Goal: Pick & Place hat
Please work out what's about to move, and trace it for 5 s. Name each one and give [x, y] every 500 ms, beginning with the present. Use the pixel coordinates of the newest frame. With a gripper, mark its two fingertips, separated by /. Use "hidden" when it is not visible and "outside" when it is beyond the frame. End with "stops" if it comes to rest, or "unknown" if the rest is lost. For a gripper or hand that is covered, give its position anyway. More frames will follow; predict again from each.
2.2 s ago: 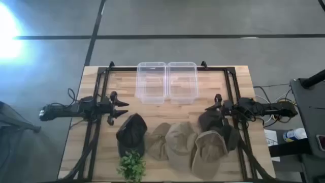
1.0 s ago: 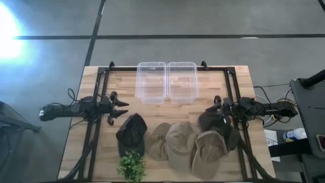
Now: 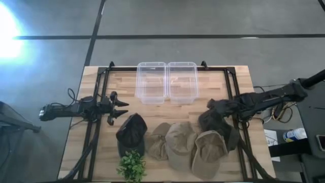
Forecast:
brown baseball cap: [209, 154] [209, 154] [209, 154] [209, 154] [209, 154] [210, 154] [210, 156] [205, 120] [195, 69] [183, 71] [177, 79]
robot's right gripper: [203, 122]/[204, 119] [206, 148]/[206, 142] [200, 159]/[196, 154] [200, 161]/[196, 157] [197, 160]/[194, 156] [199, 158]/[195, 154] [200, 158]/[199, 157] [194, 133]/[194, 132] [215, 65]/[216, 65] [191, 71]/[191, 71] [182, 78]/[185, 77]

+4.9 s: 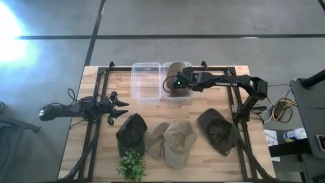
black baseball cap: [132, 135] [132, 135] [132, 135] [132, 135] [132, 135] [132, 135] [132, 135] [130, 127] [121, 88] [126, 72] [138, 69]
robot's left gripper: [129, 106]/[128, 111] [128, 106]/[125, 107] [125, 97]/[122, 94] [121, 115]/[123, 118] [118, 129]/[121, 133] [121, 129]/[124, 132] [125, 126]/[128, 129] [125, 122]/[125, 122] [119, 80]/[119, 80] [118, 57]/[118, 57] [138, 53]/[138, 53]
robot's right gripper: [183, 79]/[186, 79] [178, 73]/[183, 70] [178, 76]/[183, 73] [181, 79]/[186, 75] [184, 78]/[189, 74] [184, 78]/[188, 74] [184, 80]/[188, 76] [184, 79]/[188, 75] [188, 73]/[193, 69] [188, 72]/[193, 68] [189, 75]/[194, 71]

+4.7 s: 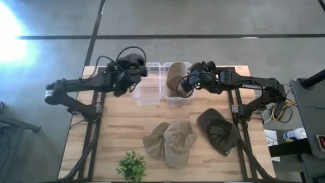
black baseball cap: [132, 69] [142, 68] [149, 69] [147, 76] [146, 81] stops
charcoal baseball cap: [218, 131] [218, 131] [218, 131] [218, 131] [218, 131] [218, 131] [218, 132] [217, 132] [208, 121] [197, 108] [185, 101]
robot's left gripper: [132, 58]/[132, 58] [136, 45]/[136, 45] [140, 55]/[140, 55] [138, 67]/[141, 68] [138, 79]/[143, 80] [131, 70]/[136, 72] [140, 79]/[144, 82] [145, 83]/[148, 87] [144, 83]/[148, 87] [150, 78]/[153, 82] [157, 78]/[161, 81]
robot's right gripper: [188, 73]/[193, 69] [189, 75]/[194, 71] [189, 75]/[194, 71] [190, 76]/[195, 72] [191, 79]/[195, 74] [203, 98]/[205, 93] [217, 111]/[220, 106] [213, 119]/[215, 116] [210, 119]/[210, 119] [201, 95]/[201, 95] [186, 81]/[186, 81]

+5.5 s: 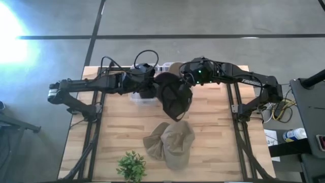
charcoal baseball cap: [174, 95] [162, 85] [150, 77] [144, 75] [147, 85] stops
light tan baseball cap: [178, 145] [178, 145] [178, 145] [178, 145] [178, 145] [178, 145] [178, 145] [178, 145] [178, 145] [174, 142] [171, 137]
robot's left gripper: [158, 78]/[162, 81] [160, 78]/[160, 78] [134, 58]/[134, 58] [133, 68]/[133, 68] [144, 83]/[145, 84] [140, 79]/[143, 80] [140, 87]/[143, 91] [163, 113]/[164, 119] [177, 131]/[177, 136] [169, 124]/[171, 129] [162, 134]/[165, 138]
robot's right gripper: [177, 80]/[177, 80] [176, 79]/[177, 78] [188, 63]/[193, 58] [194, 65]/[200, 60] [192, 69]/[199, 64] [197, 95]/[202, 90] [195, 130]/[198, 124] [195, 148]/[199, 145] [199, 162]/[204, 160] [187, 170]/[191, 168] [177, 151]/[180, 151]

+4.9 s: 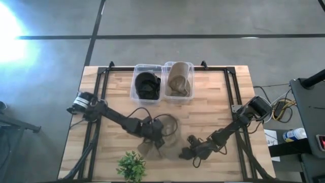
light tan baseball cap: [171, 139] [173, 130] [176, 121] [187, 81] [180, 78] [177, 79] stops
khaki baseball cap: [155, 142] [160, 143] [165, 144] [165, 144] [165, 144] [165, 144] [165, 144] [166, 144] [166, 143] [169, 115] [173, 87]
robot's left gripper: [163, 132]/[165, 136] [167, 137]/[169, 141] [163, 122]/[166, 127] [150, 107]/[154, 111] [150, 108]/[154, 112] [149, 117]/[152, 120] [147, 132]/[149, 137] [151, 138]/[149, 144] [156, 138]/[154, 143] [164, 140]/[164, 141] [169, 115]/[169, 115]
robot's right gripper: [178, 156]/[182, 155] [175, 144]/[178, 143] [185, 127]/[186, 126] [198, 78]/[198, 78] [180, 80]/[180, 80] [177, 90]/[178, 89] [176, 77]/[179, 74] [177, 79]/[183, 74] [178, 80]/[183, 74] [181, 84]/[186, 78] [201, 83]/[206, 78]

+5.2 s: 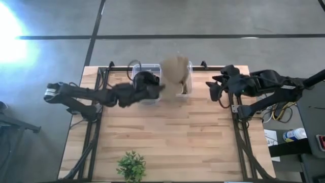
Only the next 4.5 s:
robot's left gripper: [164, 84]/[164, 84] [172, 76]/[172, 76] [177, 81]/[177, 81] [166, 88]/[170, 89] [159, 85]/[161, 89] [135, 97]/[137, 100] [130, 104]/[129, 107] [126, 104]/[125, 107] [123, 116]/[120, 120] [123, 116]/[121, 120]
robot's right gripper: [206, 82]/[212, 77] [203, 87]/[208, 83] [202, 89]/[208, 85] [203, 88]/[208, 84] [213, 88]/[215, 82] [213, 99]/[214, 93] [217, 100]/[216, 95] [220, 99]/[219, 94] [216, 107]/[215, 100] [206, 111]/[207, 104]

